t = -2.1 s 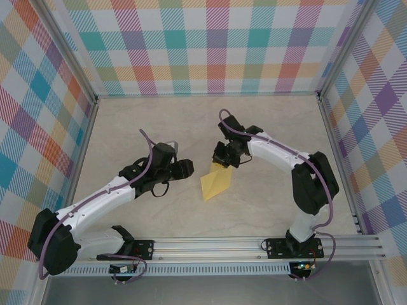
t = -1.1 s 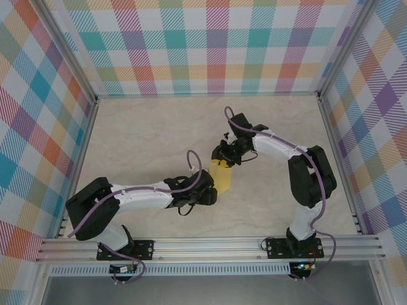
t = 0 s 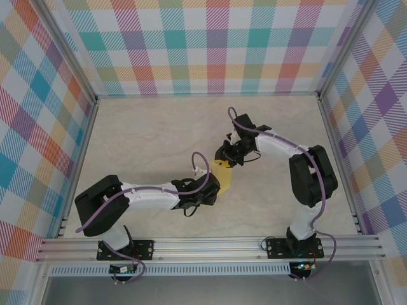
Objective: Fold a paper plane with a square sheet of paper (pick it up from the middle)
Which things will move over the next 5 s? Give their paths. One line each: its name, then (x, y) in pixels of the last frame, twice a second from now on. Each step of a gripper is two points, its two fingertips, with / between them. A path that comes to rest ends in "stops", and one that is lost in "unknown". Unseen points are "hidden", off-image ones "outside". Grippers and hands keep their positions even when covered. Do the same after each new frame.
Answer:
robot's left gripper: (204, 192)/(212, 193) (204, 194)/(209, 195) (205, 193)/(211, 194) (205, 194)/(212, 195) (207, 194)/(211, 195) (210, 194)/(212, 195) (212, 193)/(214, 193) (213, 193)/(214, 193) (214, 192)/(215, 192) (216, 190)/(217, 190) (212, 190)/(216, 190)
robot's right gripper: (215, 162)/(219, 164) (215, 162)/(218, 164) (215, 162)/(218, 164) (216, 163)/(219, 165) (215, 163)/(219, 165) (221, 159)/(230, 165) (230, 164)/(236, 168) (221, 172)/(222, 174) (217, 174)/(218, 175) stops

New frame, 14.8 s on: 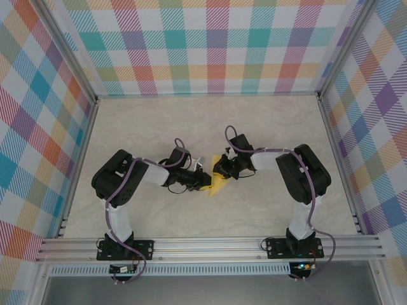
robot's left gripper: (212, 185)/(213, 185) (212, 186)/(212, 185) (210, 188)/(213, 187) (210, 189)/(211, 189) (204, 186)/(205, 186) (216, 177)/(217, 177) (217, 184)/(218, 183) (214, 188)/(215, 188) (212, 188)/(213, 188) (218, 187)/(220, 187) (215, 192)/(216, 191)

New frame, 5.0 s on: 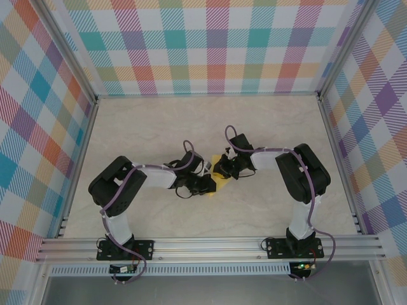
robot's right gripper: (213, 173)/(215, 174) (213, 173)/(215, 174) (213, 173)/(215, 174) (213, 173)/(215, 174) (212, 173)/(214, 174) (220, 158)/(221, 158) (212, 171)/(213, 171) (213, 172)/(213, 172) (218, 162)/(219, 162) (226, 152)/(226, 153) (230, 144)/(231, 144)

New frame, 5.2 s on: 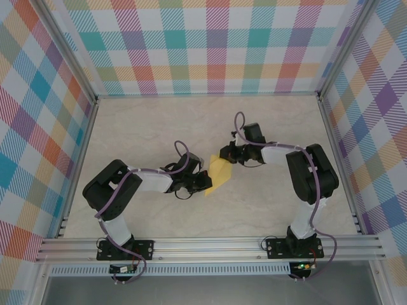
robot's left gripper: (211, 186)/(211, 186) (211, 186)/(211, 186) (211, 186)/(211, 186) (211, 186)/(211, 186) (211, 186)/(211, 186) (211, 186)/(211, 186) (206, 189)/(206, 189) (217, 171)/(218, 171) (217, 176)/(218, 176) (212, 182)/(213, 181) (204, 184)/(206, 183)
robot's right gripper: (218, 156)/(219, 156) (214, 172)/(214, 172) (216, 168)/(216, 168) (223, 159)/(223, 159) (233, 146)/(234, 147) (217, 162)/(217, 162) (218, 166)/(218, 166) stops

